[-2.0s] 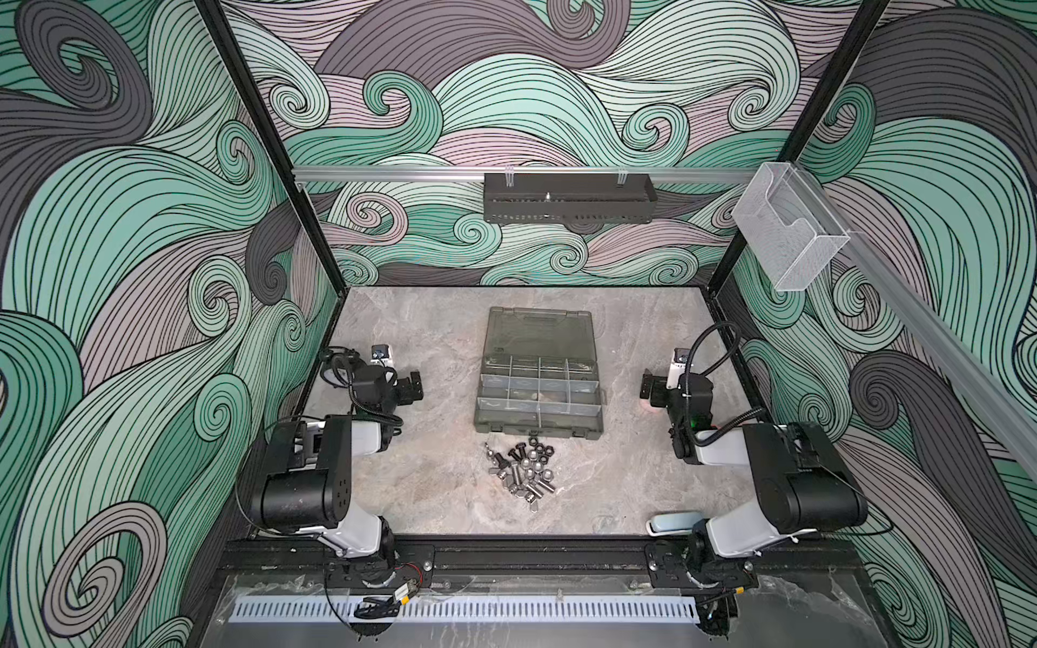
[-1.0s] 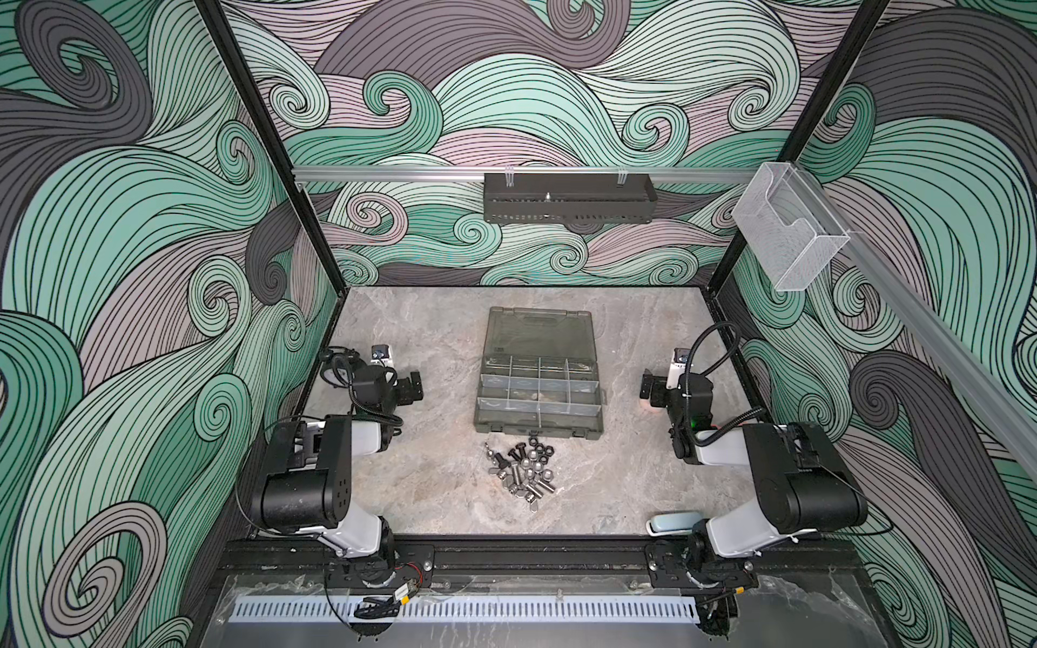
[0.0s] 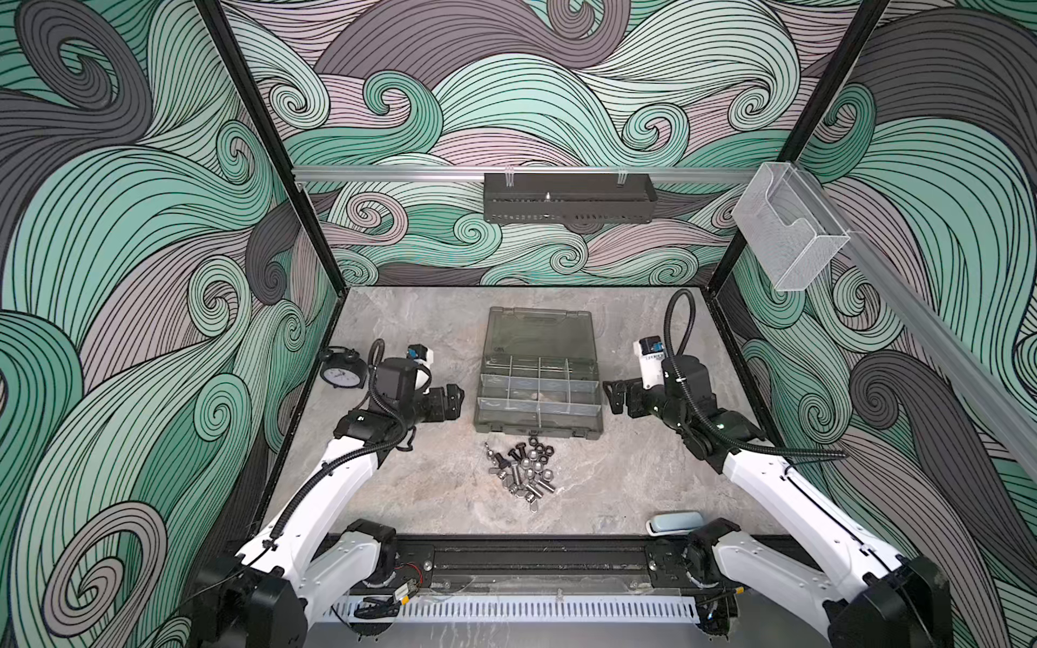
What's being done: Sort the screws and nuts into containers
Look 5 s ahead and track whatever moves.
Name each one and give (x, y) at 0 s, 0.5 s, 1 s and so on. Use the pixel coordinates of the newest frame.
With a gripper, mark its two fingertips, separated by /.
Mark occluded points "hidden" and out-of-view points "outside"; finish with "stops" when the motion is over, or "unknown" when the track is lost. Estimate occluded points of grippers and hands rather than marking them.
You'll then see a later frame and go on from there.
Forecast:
silver wing nut: (489, 450) (489, 450) (489, 450) (491, 454) (491, 454) (489, 453) (487, 451) (494, 424) (500, 412) (498, 420) (497, 421)
robot's left gripper: (426, 393)/(461, 391) (455, 444)/(481, 440) (467, 453)/(487, 448) (479, 453)/(496, 449) (482, 451)/(497, 447) (485, 450)/(491, 449) (487, 453)/(487, 453) (494, 415)/(494, 415) (504, 401)/(505, 401) stops
robot's right gripper: (605, 383)/(644, 375) (585, 405)/(620, 395) (579, 403)/(613, 392) (580, 410)/(614, 399) (581, 410)/(614, 399) (582, 411)/(616, 402) stops

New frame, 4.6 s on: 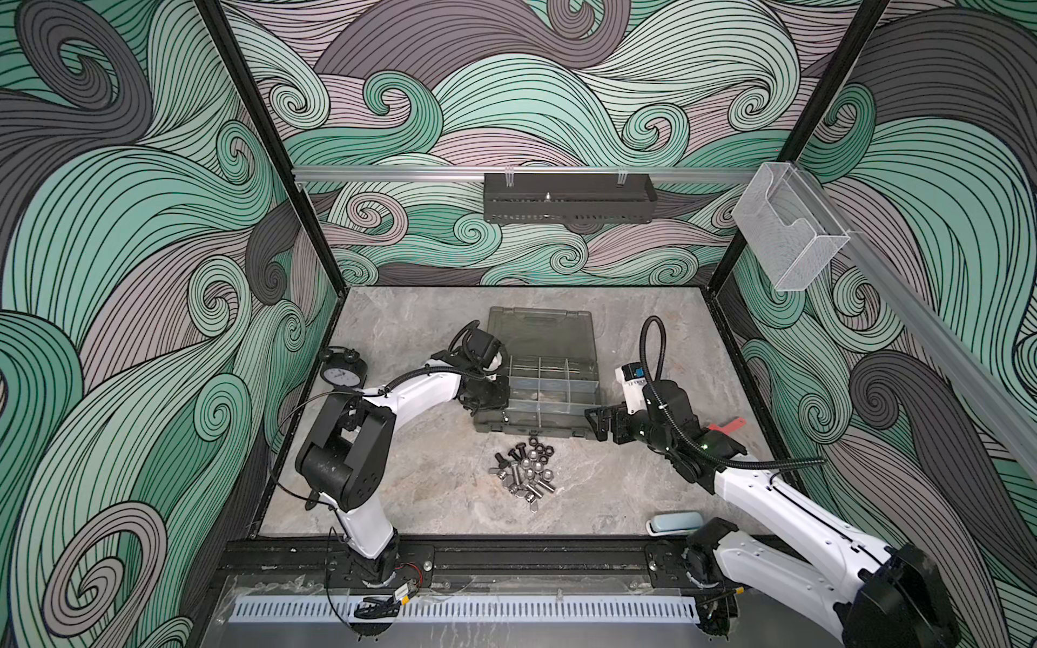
silver wing nut: (497, 468) (497, 468) (497, 468) (498, 468) (499, 469) (500, 470) (503, 471) (505, 471) (502, 471) (501, 441) (501, 418)
robot's left gripper: (501, 405)/(508, 404) (500, 402)/(508, 401) (489, 423)/(498, 422) (487, 470)/(498, 469) (493, 476)/(505, 473) (487, 479)/(499, 476) (489, 476)/(500, 474) (494, 473)/(502, 471) (497, 469)/(498, 469) (496, 437)/(496, 437) (495, 403)/(495, 403)

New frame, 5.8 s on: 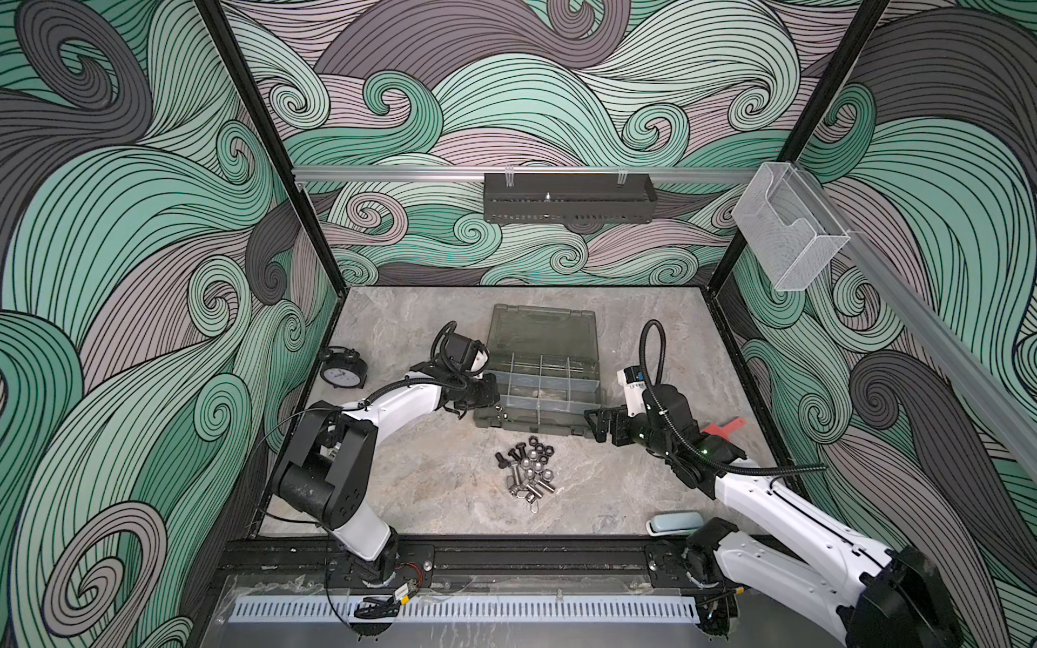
silver wing nut: (512, 486) (512, 486) (512, 486) (512, 486) (512, 486) (512, 487) (512, 490) (509, 492) (506, 493) (499, 480) (490, 437)
robot's left gripper: (496, 399)/(500, 398) (494, 399)/(501, 398) (490, 408)/(497, 407) (488, 453)/(499, 452) (497, 487)/(513, 485) (502, 497)/(521, 494) (505, 494)/(524, 491) (499, 497)/(515, 496) (502, 492)/(511, 492) (500, 477)/(505, 477) (492, 411)/(497, 411)
robot's right gripper: (585, 414)/(620, 408) (585, 414)/(620, 409) (585, 415)/(620, 409) (585, 417)/(620, 410) (587, 420)/(622, 414) (590, 423)/(625, 415) (592, 429)/(626, 419) stops

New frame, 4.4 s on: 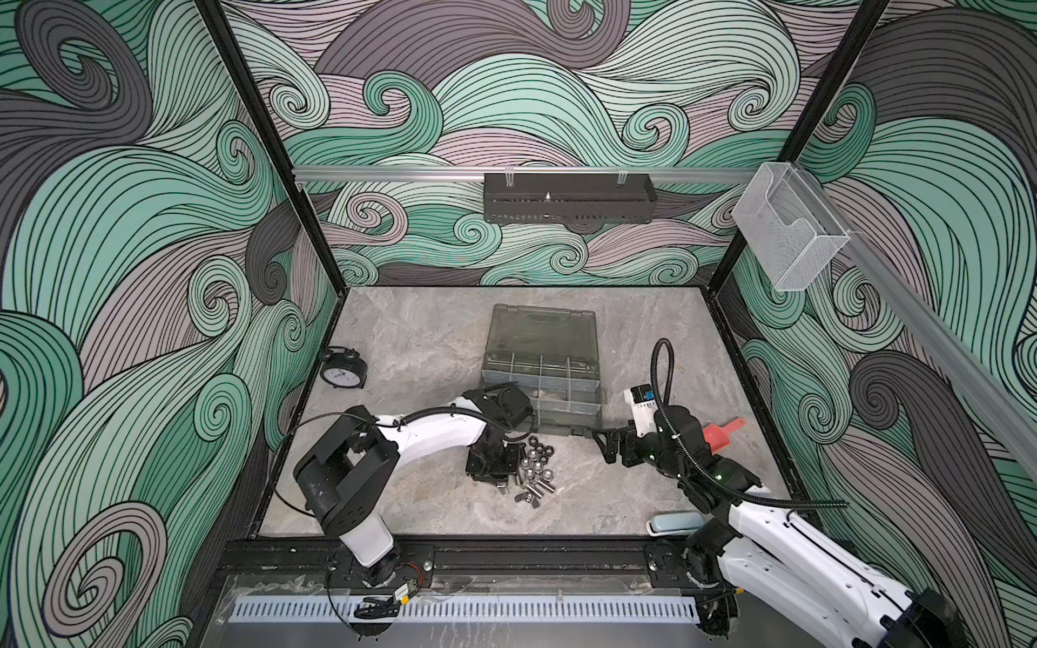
silver wing nut: (501, 486) (491, 443) (488, 411) stops
robot's left gripper: (499, 485)/(505, 485) (494, 410)/(500, 410) (488, 405)/(501, 404) (481, 396)/(495, 395) (457, 396)/(470, 392) (441, 399)/(454, 394) (439, 404)/(451, 399) stops
robot's right gripper: (593, 433)/(627, 424) (594, 435)/(628, 426) (594, 437)/(629, 429) (592, 435)/(627, 427) (564, 463)/(592, 441) (545, 494)/(556, 474) (526, 513)/(531, 494) (524, 508)/(529, 490) (523, 506)/(529, 490) (525, 504)/(529, 493) (526, 498)/(528, 491)

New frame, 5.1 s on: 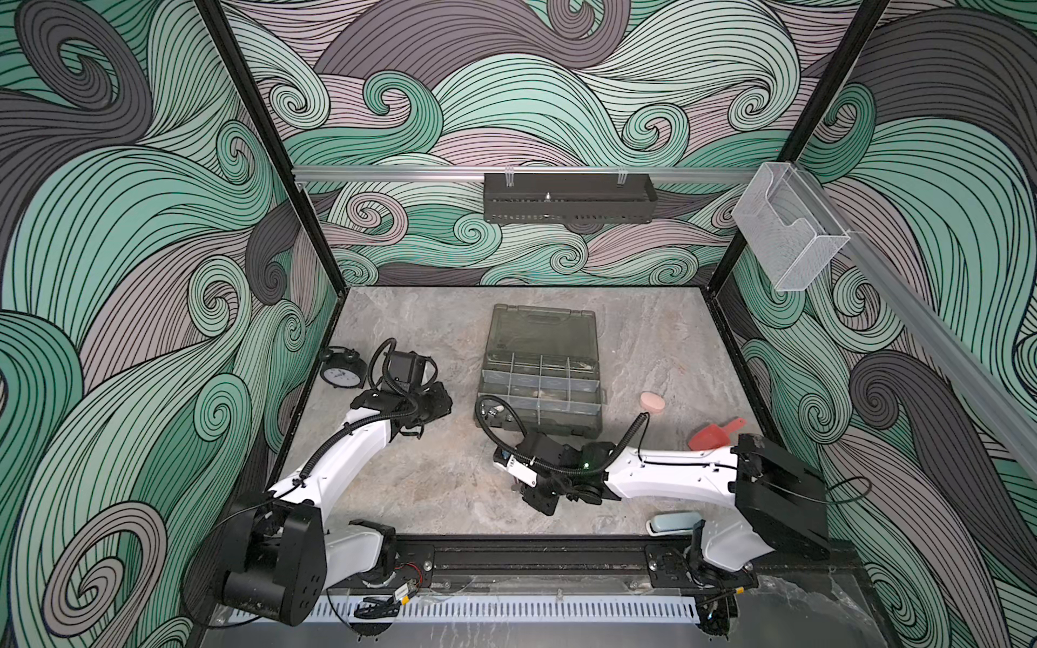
robot's left gripper: (439, 407)/(451, 401) (440, 411)/(452, 405) (441, 415)/(453, 409) (442, 419)/(454, 412) (444, 422)/(456, 415) (452, 424)/(463, 417) (476, 440)/(489, 435) (491, 457)/(505, 452) (501, 458)/(513, 454) (495, 460)/(507, 459) (495, 454)/(504, 454)
robot's right gripper: (523, 492)/(526, 485) (508, 407)/(512, 401) (510, 410)/(518, 397) (514, 406)/(524, 392) (528, 420)/(539, 407) (530, 424)/(542, 411) (551, 417)/(563, 405) (561, 423)/(575, 411) stops

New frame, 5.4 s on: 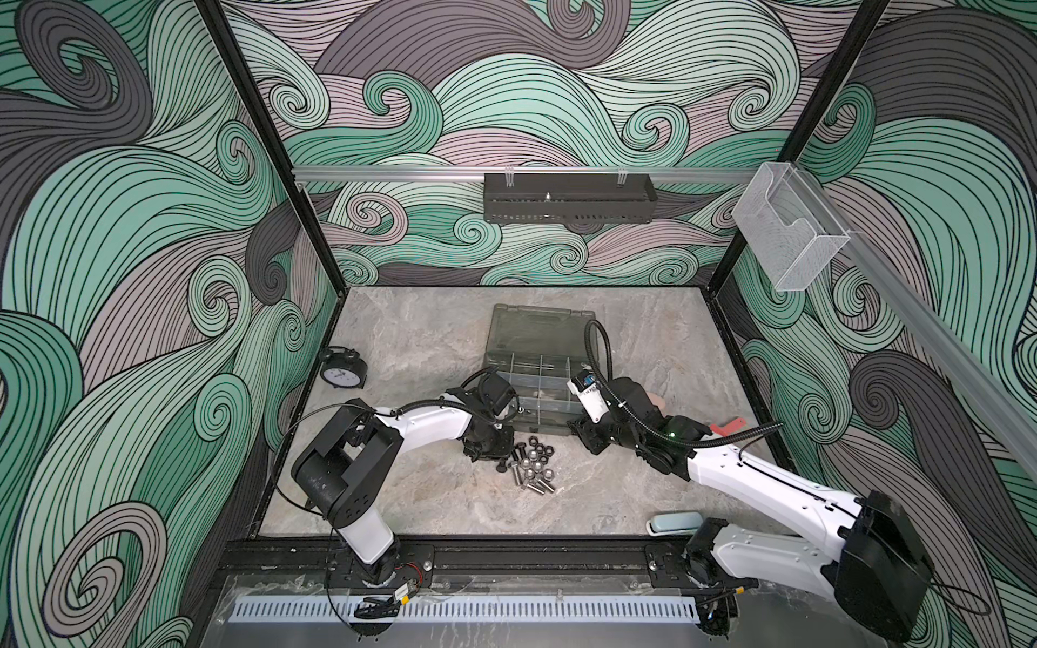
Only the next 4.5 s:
black hex bolt: (502, 465) (501, 456) (535, 405) (552, 412) hidden hidden hidden hidden hidden hidden
robot's left gripper: (501, 458)/(506, 459) (502, 452)/(506, 452) (538, 392)/(541, 392) (548, 397)/(557, 397) (535, 398)/(545, 398) (462, 403)/(473, 400) (445, 415)/(457, 411) stops
robot's right gripper: (568, 424)/(583, 412) (571, 422)/(586, 411) (592, 422)/(608, 412) (597, 422)/(613, 412) (587, 429)/(602, 419) (531, 443)/(543, 431) (514, 447)/(524, 437) (517, 451)/(525, 444) stops

